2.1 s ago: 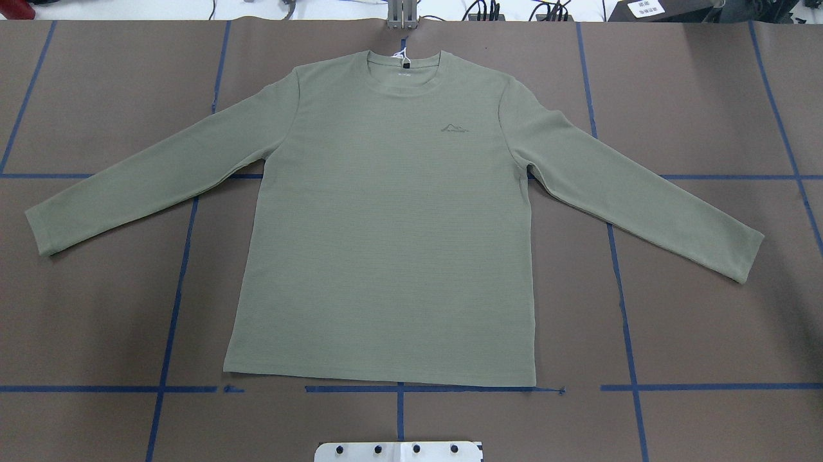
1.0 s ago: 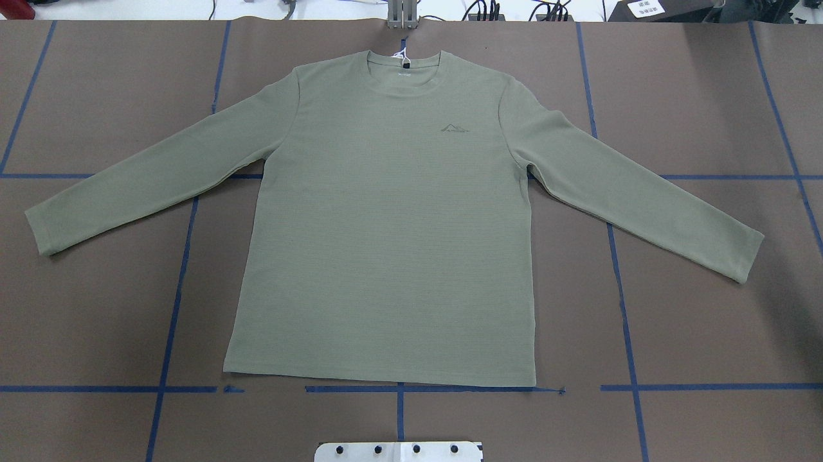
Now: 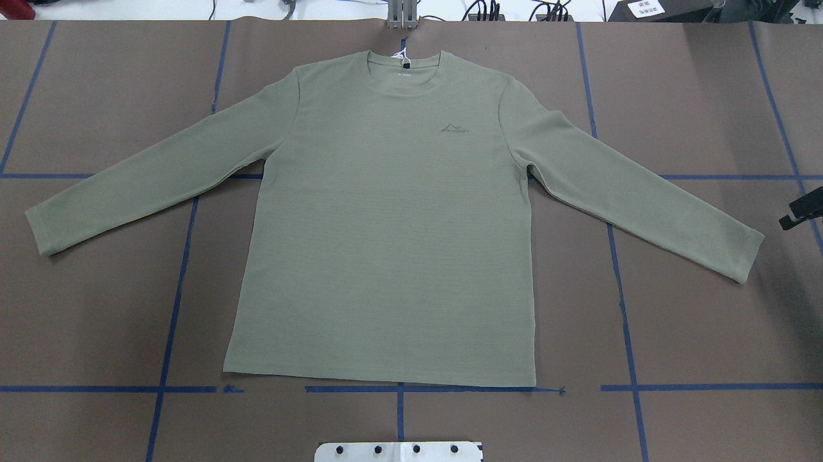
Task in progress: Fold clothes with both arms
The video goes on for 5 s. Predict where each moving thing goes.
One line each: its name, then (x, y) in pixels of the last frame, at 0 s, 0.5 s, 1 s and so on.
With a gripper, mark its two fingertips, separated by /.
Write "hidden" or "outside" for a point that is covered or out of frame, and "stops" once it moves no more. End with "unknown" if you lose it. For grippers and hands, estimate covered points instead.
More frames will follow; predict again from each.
green long-sleeve shirt: (393, 216) (393, 216) (393, 216) (393, 216) (393, 216) (393, 216) (388, 215) (376, 215) (365, 218) stops
robot's right gripper: (777, 225)/(817, 227) (753, 221)/(790, 229) (744, 224)/(781, 233) (743, 231)/(776, 238) (746, 234)/(765, 238) (751, 233)/(752, 233) (698, 202)/(699, 202) (523, 145)/(524, 145) (381, 91)/(382, 92) (313, 122)/(314, 123) (279, 135)/(280, 136)

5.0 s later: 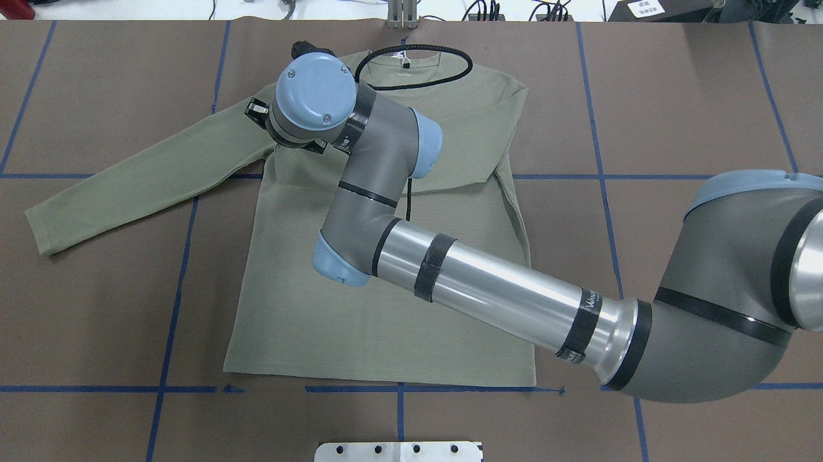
robot's left gripper: outside outside outside outside/(3, 186) outside/(28, 197) (19, 210)/(48, 211) (24, 213)/(49, 213) (28, 216)/(43, 216) (37, 216)/(37, 216) (67, 202)/(68, 202) (180, 136)/(181, 136)
robot's right gripper: (281, 135)/(282, 136) (268, 135)/(271, 136) (226, 121)/(266, 141) (260, 119)/(310, 145) (376, 128)/(422, 153) (430, 130)/(475, 154) (432, 131)/(477, 154) (431, 131)/(476, 156) (431, 132)/(476, 156) (449, 132)/(493, 156) (511, 118)/(555, 139)

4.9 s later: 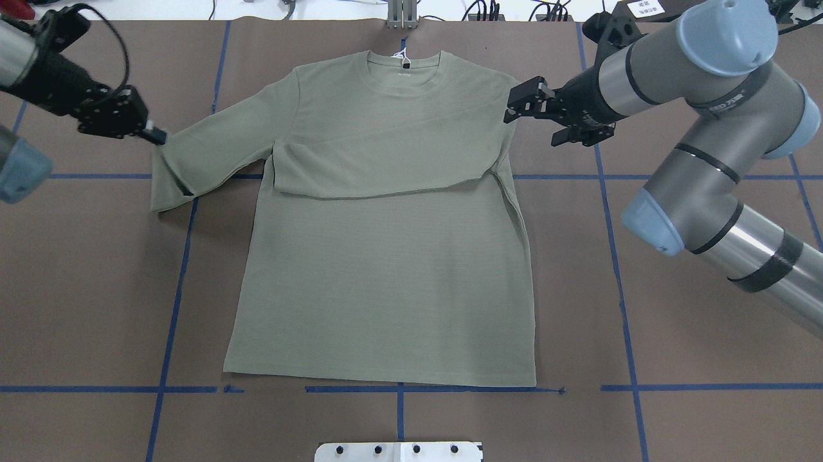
robot's left gripper: (162, 142)/(163, 142) (349, 100)/(350, 100) (469, 87)/(470, 87) (488, 110)/(494, 107) (449, 140)/(478, 125) (370, 183)/(397, 170) (294, 217)/(324, 212) (272, 227)/(305, 221) (267, 227)/(305, 219) stops
robot's right gripper: (504, 119)/(547, 141) (579, 114)/(622, 132) (610, 109)/(653, 127) (623, 113)/(666, 130) (594, 131)/(637, 149) (512, 216)/(557, 235) (495, 313)/(539, 336) (502, 363)/(543, 388) (510, 369)/(542, 389) (517, 373)/(538, 385) (525, 380)/(526, 380)

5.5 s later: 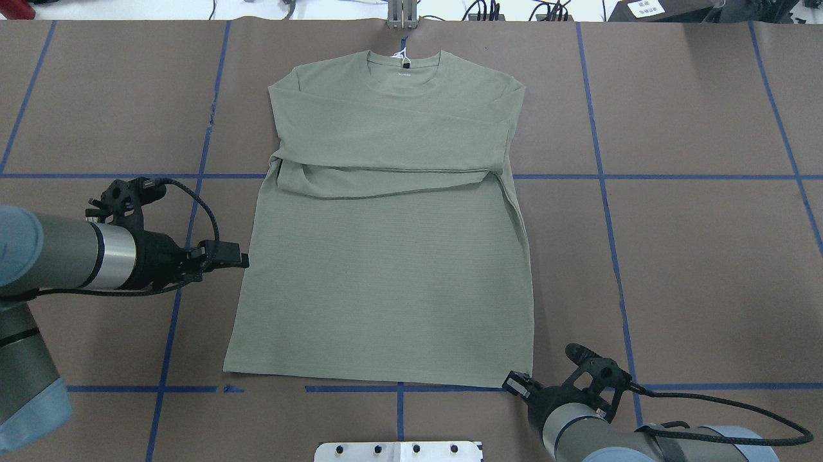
green long-sleeve shirt: (391, 226) (391, 226) (391, 226) (391, 226) (391, 228) (391, 234) (391, 240) (393, 244) (392, 216) (391, 190) (389, 171)
robot's left gripper: (206, 274)/(248, 262) (207, 332)/(249, 318) (215, 354)/(254, 342) (220, 360)/(254, 351) (222, 370)/(251, 362) (237, 367)/(238, 366) (241, 410)/(243, 410) (251, 430)/(252, 430) (254, 300)/(256, 299) (254, 186)/(255, 185) (247, 130)/(248, 130)
robot's right gripper: (523, 380)/(525, 381) (525, 382)/(526, 383) (524, 382)/(525, 383) (523, 382)/(525, 383) (523, 383)/(525, 384) (523, 383)/(525, 384) (535, 389)/(537, 390) (554, 390)/(555, 391) (531, 291)/(533, 292) (534, 165)/(535, 165) (524, 108)/(525, 108)

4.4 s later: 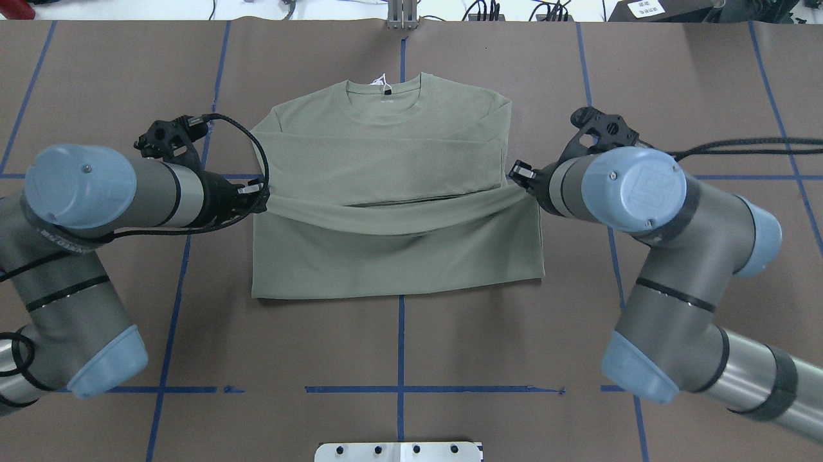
green long-sleeve shirt: (391, 194) (390, 174) (388, 166) stops
robot's left gripper: (260, 204)/(261, 203) (246, 139)/(247, 139) (248, 114)/(249, 114) (251, 110)/(252, 110) (250, 110)/(255, 108) (247, 112)/(264, 106) (253, 123)/(270, 117) (250, 131)/(267, 125) (249, 130)/(266, 125) (247, 129)/(265, 123) (240, 130)/(258, 125)
robot's right gripper: (531, 188)/(533, 189) (528, 113)/(529, 114) (517, 97)/(519, 98) (513, 100)/(515, 100) (507, 100)/(510, 101) (500, 94)/(522, 105) (530, 135)/(557, 150) (511, 191)/(536, 211) (520, 212)/(543, 231) (519, 215)/(539, 231) (520, 209)/(540, 224)

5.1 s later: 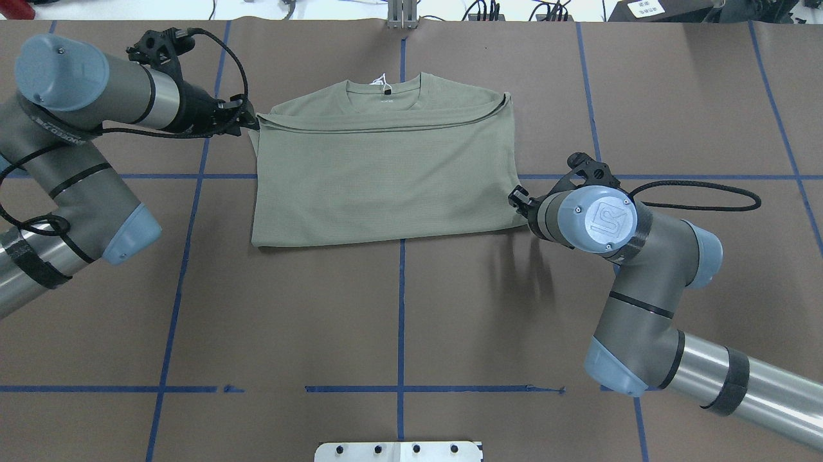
green long-sleeve shirt: (387, 164) (387, 164) (387, 164) (389, 172) (411, 219) (440, 269) (442, 272) stops
robot's left gripper: (240, 130)/(257, 125) (240, 129)/(257, 124) (240, 129)/(257, 123) (243, 129)/(260, 124) (250, 147)/(279, 138) (276, 192)/(317, 179) (285, 246)/(328, 228) (274, 259)/(314, 244) (266, 261)/(298, 250) (266, 264)/(292, 254) (277, 262)/(279, 261)
robot's right gripper: (521, 206)/(540, 222) (521, 202)/(540, 218) (524, 207)/(535, 216) (525, 217)/(526, 218) (529, 326)/(531, 327) (551, 418)/(563, 425) (524, 370)/(574, 400) (512, 236)/(565, 268) (507, 215)/(557, 246) stops

